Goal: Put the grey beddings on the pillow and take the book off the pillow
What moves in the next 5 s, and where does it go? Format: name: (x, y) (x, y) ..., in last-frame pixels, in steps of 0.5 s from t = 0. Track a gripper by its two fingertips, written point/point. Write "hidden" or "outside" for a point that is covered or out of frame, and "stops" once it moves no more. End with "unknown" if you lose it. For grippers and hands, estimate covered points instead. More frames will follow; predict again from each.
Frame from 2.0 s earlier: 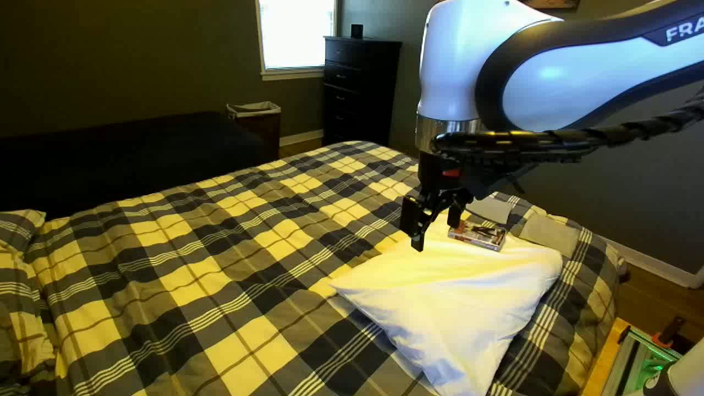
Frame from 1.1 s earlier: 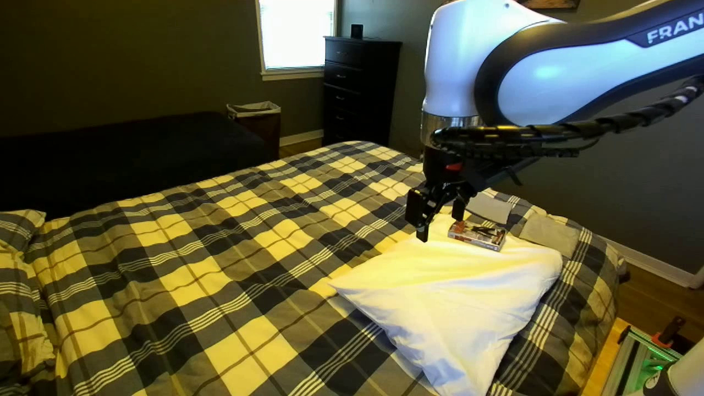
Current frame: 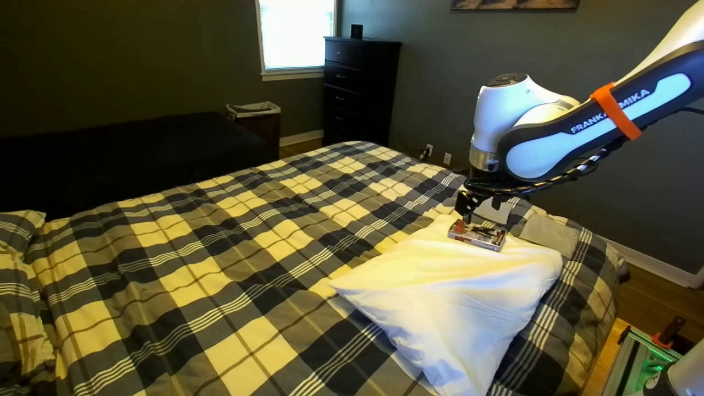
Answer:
gripper: (494, 207)/(468, 221) (494, 205)/(468, 219) (493, 203)/(472, 217) (497, 214)/(478, 229) (498, 215)/(481, 231) (500, 214)/(485, 231) (490, 219)/(475, 236) (485, 226)/(470, 243) (481, 230)/(468, 247) (478, 230)/(469, 244) (479, 225)/(474, 232)

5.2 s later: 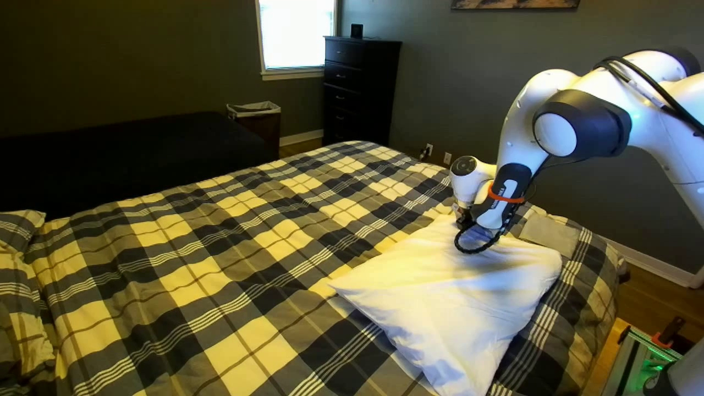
paperback book: (479, 220) (462, 205) (429, 185) (413, 193) (405, 200) (401, 205) (399, 213) stops
gripper: (477, 219)/(472, 225) (457, 199)/(452, 205) (427, 185)/(422, 191) (413, 190)/(409, 197) (404, 198)/(399, 205) (402, 200)/(397, 206) (403, 201)/(395, 210) (408, 188)/(393, 203) (433, 178)/(417, 192) (469, 187)/(452, 201) (499, 199)/(482, 213)

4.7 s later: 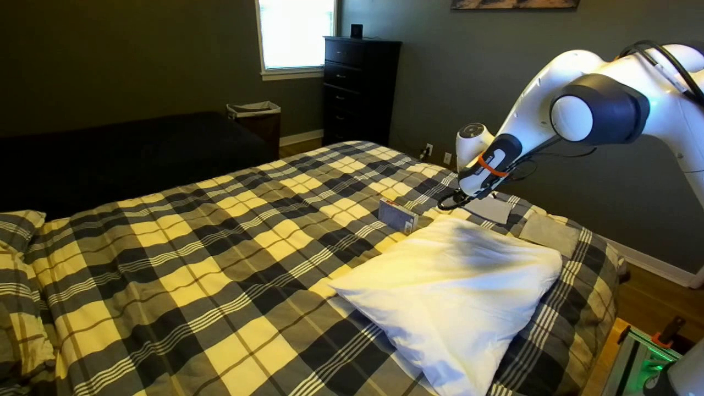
gripper: (481, 191)/(464, 204) (508, 203)/(491, 217) (531, 216)/(514, 231) (552, 225)/(536, 241) (552, 225)/(536, 241) (552, 228)/(538, 246) (552, 231)/(541, 250) (552, 229)/(543, 248) (548, 230)/(540, 250) stops

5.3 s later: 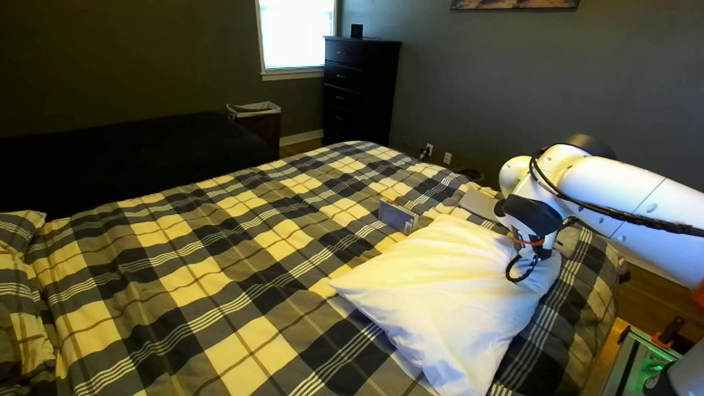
folded grey bedding: (549, 235) (550, 233) (547, 229) (534, 227) (522, 225) (507, 228) (492, 234) (484, 243) (480, 253) stops
gripper: (545, 239)/(544, 243) (547, 235)/(546, 237) (549, 222)/(548, 224) (540, 215)/(539, 216) (529, 218)/(528, 219) (509, 220)/(508, 221) (490, 230)/(489, 231) (478, 240)/(477, 242) (481, 229)/(475, 243) (490, 211)/(481, 229) (492, 188)/(481, 205)

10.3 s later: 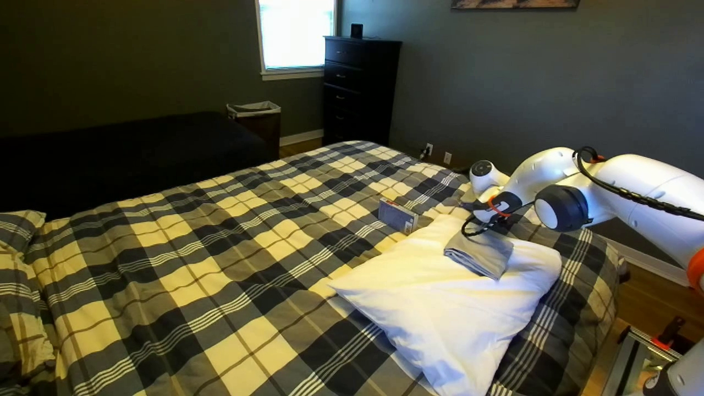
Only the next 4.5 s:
folded blue-grey bedding: (485, 208) (484, 205) (483, 201) (486, 205) (488, 206) (490, 210) (491, 214) (486, 217) (485, 218) (484, 223)
gripper: (489, 209)/(488, 210) (489, 205)/(488, 206) (490, 200)/(490, 201) (495, 202)/(495, 203) (497, 202)/(496, 204) (500, 204)/(499, 205) (503, 209)/(503, 210) (494, 213)/(494, 215) (495, 213)/(495, 214) (493, 222)/(493, 223)

